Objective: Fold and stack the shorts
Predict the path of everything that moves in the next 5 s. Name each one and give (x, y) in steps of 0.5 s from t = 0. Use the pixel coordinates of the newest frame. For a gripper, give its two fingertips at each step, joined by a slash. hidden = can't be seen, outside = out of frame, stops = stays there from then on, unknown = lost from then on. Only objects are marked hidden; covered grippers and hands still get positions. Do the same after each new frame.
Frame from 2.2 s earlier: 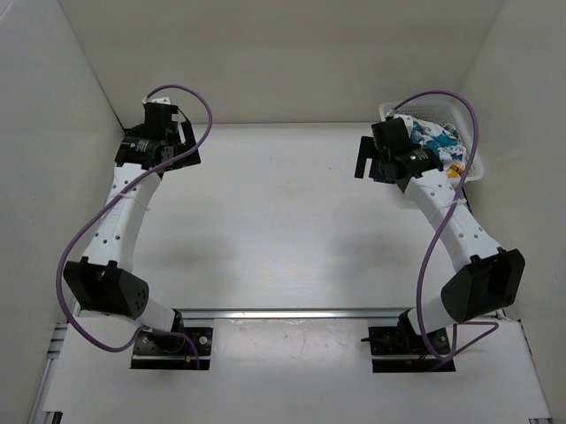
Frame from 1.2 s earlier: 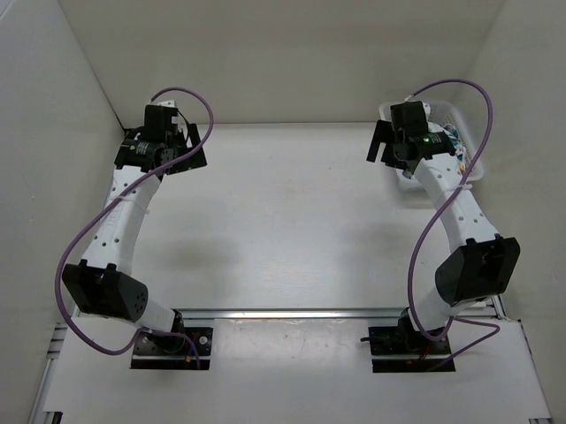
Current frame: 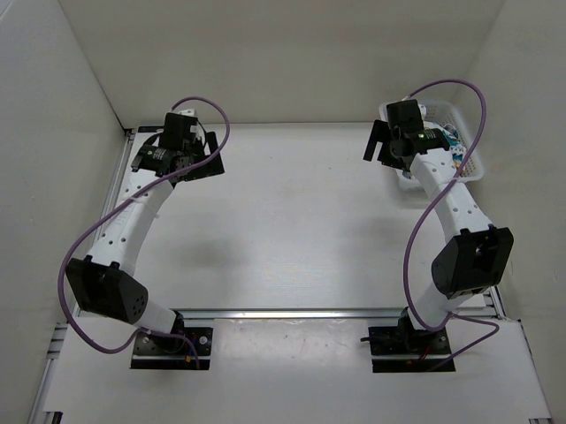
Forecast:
teal, yellow and white printed shorts: (430, 148) (430, 148) (430, 148) (430, 148) (430, 148) (430, 148) (429, 147) (405, 131) (356, 141) (319, 205) (316, 208)
robot's left gripper: (189, 175)/(219, 169) (194, 176)/(224, 171) (193, 171)/(223, 165) (193, 176)/(224, 169) (188, 173)/(219, 166) (184, 162)/(216, 154) (184, 167)/(216, 160) (188, 168)/(220, 162) (149, 148)/(179, 134) (162, 169)/(190, 155) (237, 213)/(263, 208)
robot's right gripper: (373, 158)/(404, 166) (372, 158)/(404, 166) (386, 132)/(418, 143) (415, 127)/(443, 140) (428, 145)/(429, 145) (420, 111)/(445, 125) (415, 144)/(426, 150) (433, 81)/(433, 81) (319, 79)/(320, 79) (303, 177)/(303, 177) (337, 176)/(363, 182)

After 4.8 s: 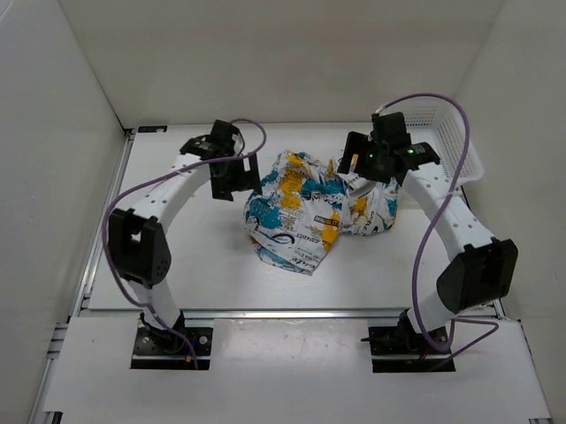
teal, yellow and white printed shorts: (316, 208) (316, 207) (316, 204) (294, 195) (258, 200) (235, 207) (235, 207) (234, 196) (238, 184) (257, 196) (264, 200)
robot's left gripper: (233, 198)/(259, 192) (245, 228)/(261, 225) (243, 227)/(243, 227) (193, 147)/(193, 147) (185, 153)/(185, 153) (178, 199)/(178, 199) (190, 271)/(211, 251) (201, 249)/(201, 249) (169, 119)/(169, 119) (171, 228)/(191, 207) (170, 230)/(185, 215)
robot's right gripper: (340, 169)/(367, 175) (306, 145)/(331, 150) (280, 165)/(295, 167) (280, 116)/(280, 116) (307, 129)/(314, 130) (356, 189)/(356, 189) (304, 207)/(326, 214) (305, 198)/(307, 199) (312, 97)/(312, 97) (344, 219)/(372, 227) (342, 224)/(353, 228)

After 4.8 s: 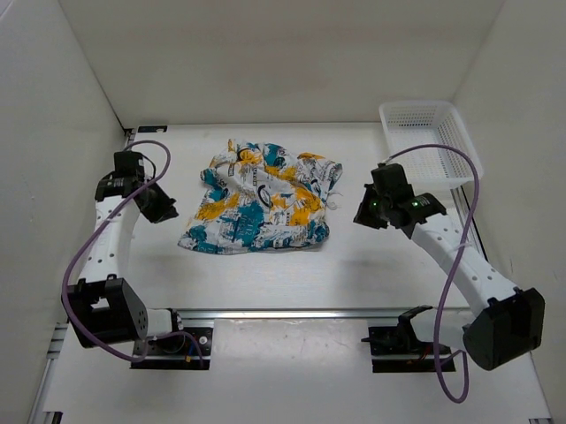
teal, yellow and white printed shorts: (264, 200) (264, 200) (264, 198) (261, 167) (269, 191) (271, 195) (271, 195) (271, 193) (264, 161) (265, 161) (270, 218)
robot's left gripper: (176, 214)/(176, 214) (179, 259)/(197, 238) (187, 238)/(188, 236) (182, 190)/(182, 190) (171, 216)/(189, 195) (177, 234)/(196, 216) (188, 247)/(201, 237) (197, 237)/(197, 237) (183, 167)/(183, 167) (108, 117)/(108, 117) (143, 117)/(143, 117)
robot's right gripper: (356, 219)/(356, 219) (320, 238)/(337, 248) (316, 228)/(321, 232) (323, 154)/(323, 154) (343, 212)/(364, 219) (349, 221)/(359, 227) (332, 231)/(349, 244) (329, 233)/(337, 239) (341, 169)/(341, 169) (381, 128)/(381, 128) (375, 164)/(375, 164)

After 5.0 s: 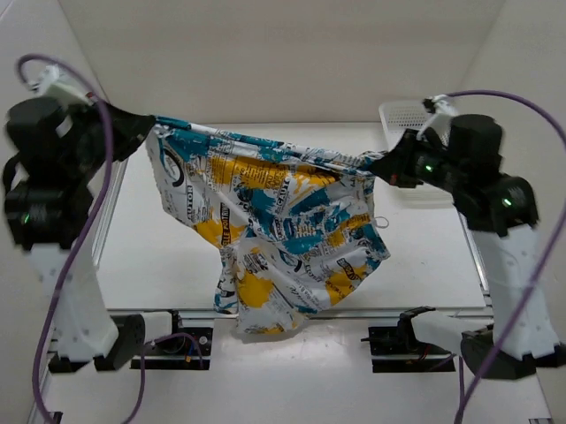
teal, yellow and white printed shorts: (270, 220) (274, 215) (277, 220) (285, 234) (299, 246) (294, 249) (287, 240) (281, 230) stops
robot's left gripper: (149, 117)/(149, 117) (189, 139)/(189, 139) (199, 145)/(199, 145) (225, 205)/(225, 205) (239, 278)/(247, 275) (233, 255)/(258, 247) (242, 277)/(265, 271) (220, 227)/(241, 218) (198, 189)/(222, 178) (204, 222)/(229, 213) (206, 228)/(228, 219)
robot's right gripper: (371, 165)/(371, 165) (332, 160)/(332, 160) (338, 167)/(338, 167) (354, 190)/(354, 190) (367, 226)/(373, 229) (360, 218)/(386, 228) (349, 244)/(366, 252) (326, 242)/(346, 252) (356, 217)/(383, 227) (348, 215)/(371, 223) (350, 221)/(350, 221)

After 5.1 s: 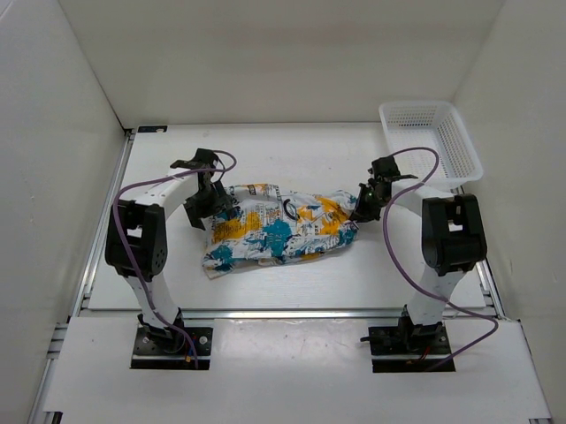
teal, yellow and white printed shorts: (278, 228) (294, 220) (278, 217) (267, 221) (276, 220) (294, 215) (285, 218) (280, 218) (277, 218) stops
robot's left gripper: (205, 228)/(227, 219) (202, 225)/(224, 216) (204, 225)/(226, 216) (210, 234)/(228, 227) (220, 233)/(220, 233) (245, 227)/(245, 227) (247, 227)/(247, 227) (239, 226)/(249, 223) (222, 216)/(232, 211) (203, 209)/(208, 205) (242, 213)/(267, 206)
robot's right gripper: (351, 221)/(351, 221) (366, 190)/(366, 190) (316, 169)/(316, 169) (297, 181)/(297, 181) (329, 184)/(329, 184) (327, 172)/(327, 172) (283, 182)/(283, 182) (274, 185)/(274, 185) (270, 187)/(270, 187) (265, 200)/(280, 199) (309, 201)/(333, 202)

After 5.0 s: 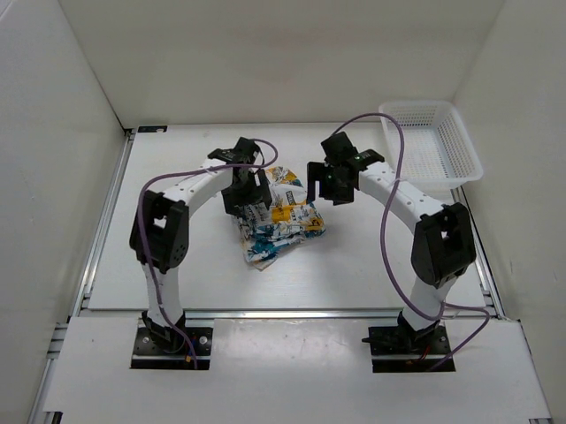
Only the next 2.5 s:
robot's left gripper: (241, 215)/(267, 208) (246, 221)/(246, 221) (231, 218)/(246, 215) (233, 199)/(233, 199) (240, 238)/(240, 238) (227, 203)/(245, 200)
robot's right gripper: (308, 202)/(333, 203) (302, 211)/(322, 214) (303, 227)/(304, 227) (311, 205)/(315, 205) (293, 241)/(293, 241) (299, 188)/(329, 186)

